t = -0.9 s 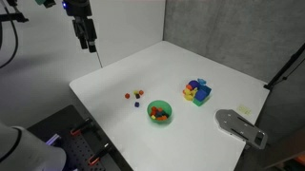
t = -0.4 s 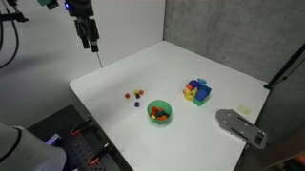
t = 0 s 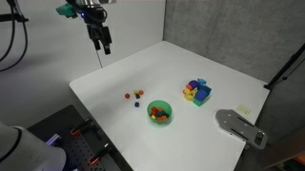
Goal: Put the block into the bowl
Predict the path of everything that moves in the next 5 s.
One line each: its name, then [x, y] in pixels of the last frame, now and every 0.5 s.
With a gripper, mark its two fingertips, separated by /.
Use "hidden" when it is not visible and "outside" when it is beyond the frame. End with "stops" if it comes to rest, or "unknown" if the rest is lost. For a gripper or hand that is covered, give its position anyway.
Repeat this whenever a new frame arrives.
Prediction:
small red block: [127, 96] [127, 96] [127, 96] [127, 96] [127, 96] [127, 96] [127, 96] [127, 96] [127, 95] [130, 95] [143, 100]
gripper: [107, 55]/[99, 51] [121, 60]/[112, 55] [129, 69]/[120, 63] [131, 79]/[122, 74] [131, 83]/[122, 78] [129, 89]/[120, 84] [131, 94]/[123, 89] [131, 97]/[123, 91] [129, 97]/[124, 94] [129, 92]/[127, 91] [139, 89]/[136, 87]

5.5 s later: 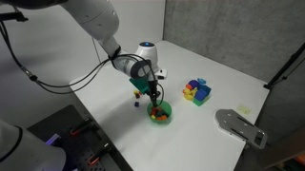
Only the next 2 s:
small red block: [154, 105] [156, 109] [156, 113] stops
gripper: [154, 101]/[152, 98] [160, 111]/[155, 104] [151, 99]/[143, 89] [146, 81]/[136, 72] [140, 60]/[127, 52]

